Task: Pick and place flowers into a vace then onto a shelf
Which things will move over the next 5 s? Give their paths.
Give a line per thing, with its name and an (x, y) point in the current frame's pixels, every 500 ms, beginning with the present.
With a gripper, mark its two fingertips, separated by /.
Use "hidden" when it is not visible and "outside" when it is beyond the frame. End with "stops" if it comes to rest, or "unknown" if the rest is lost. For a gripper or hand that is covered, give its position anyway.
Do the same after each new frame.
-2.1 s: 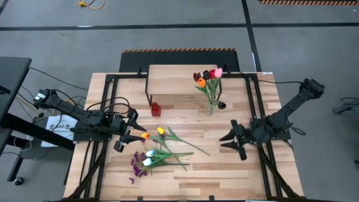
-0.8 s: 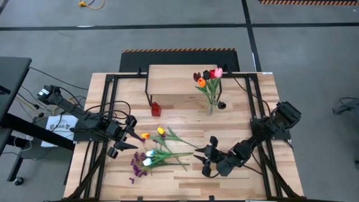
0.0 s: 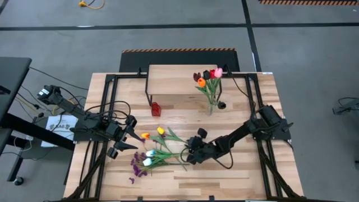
yellow tulip: (177, 139) (177, 139) (183, 136) (191, 132) (185, 134) (168, 145) (165, 142) (155, 141) (151, 140) stops
robot's left gripper: (142, 141)/(138, 148) (142, 141)/(138, 148) (142, 141)/(138, 148) (142, 141)/(139, 148) (142, 141)/(139, 148) (144, 141)/(140, 148) (151, 140)/(149, 147) (157, 136)/(155, 143) (160, 139)/(158, 147) (160, 140)/(159, 144) (160, 143)/(160, 143)
robot's right gripper: (185, 145)/(187, 141) (186, 144)/(188, 142) (192, 144)/(193, 144) (203, 138)/(203, 138) (195, 140)/(195, 140) (189, 161)/(189, 161) (174, 139)/(174, 139) (165, 143)/(165, 143) (162, 142)/(162, 142) stops

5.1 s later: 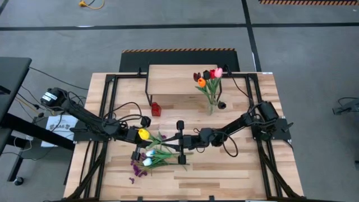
yellow tulip: (153, 139) (156, 144) (156, 144) (157, 144) (158, 144) (158, 144) (159, 146) (161, 143) (194, 138) (238, 99) (239, 88)
robot's left gripper: (160, 143)/(160, 143) (164, 146)/(164, 146) (163, 147)/(163, 147) (163, 147)/(163, 147) (163, 148)/(163, 148) (163, 148)/(163, 148) (164, 146)/(163, 149) (159, 139)/(157, 149) (150, 139)/(149, 147) stops
robot's right gripper: (161, 143)/(161, 141) (161, 148)/(161, 143) (160, 146)/(160, 141) (160, 145)/(161, 140) (157, 146)/(157, 142) (158, 149)/(158, 145) (158, 144)/(158, 144) (162, 142)/(162, 142) (178, 134)/(178, 134) (217, 93)/(217, 93) (230, 80)/(230, 80)

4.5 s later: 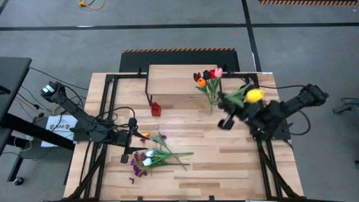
yellow tulip: (238, 99) (239, 88) (237, 81) (233, 81) (231, 82) (229, 84) (226, 89) (224, 93) stops
small black cylinder: (222, 105) (222, 105) (220, 105) (218, 105) (217, 105) (215, 105) (213, 104) (210, 104) stops
robot's right gripper: (217, 93)/(217, 93) (230, 80)/(230, 80) (226, 78)/(226, 78) (223, 80)/(223, 80) (222, 81)/(222, 81) (221, 84)/(221, 84) (218, 88)/(220, 86) (217, 94)/(219, 91) (217, 97)/(219, 93) (223, 98)/(226, 95) (224, 108)/(225, 105)

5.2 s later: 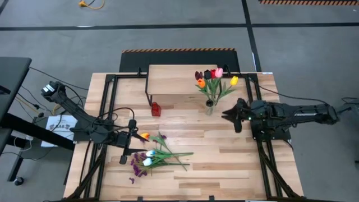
orange-yellow tulip: (163, 145) (163, 145) (163, 145) (163, 145) (163, 145) (163, 145) (160, 146) (155, 148) (154, 144) (158, 137) (152, 132)
robot's left gripper: (149, 142)/(147, 150) (138, 138)/(137, 146) (131, 138)/(131, 146) (129, 137)/(128, 146) (127, 136)/(126, 144) (128, 137)/(126, 145) (128, 137)/(126, 145) (128, 137)/(127, 145) (128, 137)/(127, 146) (128, 137)/(127, 146) (130, 136)/(129, 145)
robot's right gripper: (221, 116)/(222, 113) (211, 135)/(211, 132) (200, 144)/(201, 141) (182, 152)/(184, 149) (177, 161)/(179, 158) (177, 161)/(179, 159) (178, 158)/(179, 158) (175, 160)/(175, 160) (177, 157)/(177, 157) (181, 151)/(181, 151) (177, 148)/(177, 148)

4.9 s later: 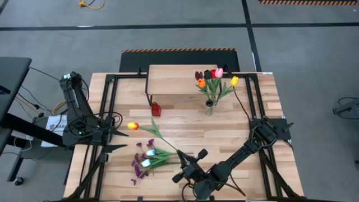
orange-yellow tulip: (154, 133) (142, 126) (121, 129) (120, 131) (120, 133) (119, 134) (119, 136) (119, 135) (116, 125) (118, 115) (125, 108)
robot's left gripper: (129, 136)/(128, 145) (136, 137)/(134, 145) (141, 141)/(138, 149) (142, 136)/(140, 145) (140, 132)/(138, 140) (136, 130)/(135, 139) (135, 136)/(135, 136) (136, 135)/(136, 135) (131, 122)/(131, 122) (130, 111)/(130, 111) (138, 103)/(138, 103)
robot's right gripper: (178, 150)/(178, 150) (167, 143)/(167, 143) (152, 141)/(152, 141) (149, 144)/(149, 144) (150, 144)/(150, 144) (151, 143)/(151, 143) (151, 143)/(151, 143) (150, 148)/(153, 142) (154, 152)/(158, 142) stops

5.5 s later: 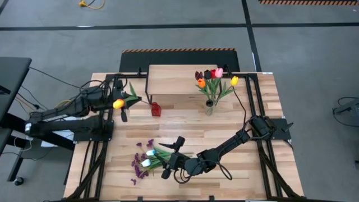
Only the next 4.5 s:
orange-yellow tulip: (131, 99) (134, 97) (136, 95) (141, 98) (141, 97) (143, 98) (143, 96) (145, 92) stops
robot's left gripper: (141, 98)/(141, 98) (145, 94)/(145, 94) (144, 94)/(145, 96) (146, 95)/(147, 99) (139, 92)/(140, 97) (138, 93)/(140, 98) (127, 81)/(130, 86) (109, 63)/(112, 66) (123, 82)/(126, 85) (129, 112)/(129, 116)
robot's right gripper: (155, 153)/(159, 144) (155, 154)/(159, 144) (155, 154)/(159, 144) (155, 154)/(159, 144) (155, 154)/(159, 144) (155, 154)/(159, 144) (155, 154)/(159, 144) (155, 154)/(159, 144) (154, 157)/(158, 147) (157, 166)/(158, 157)

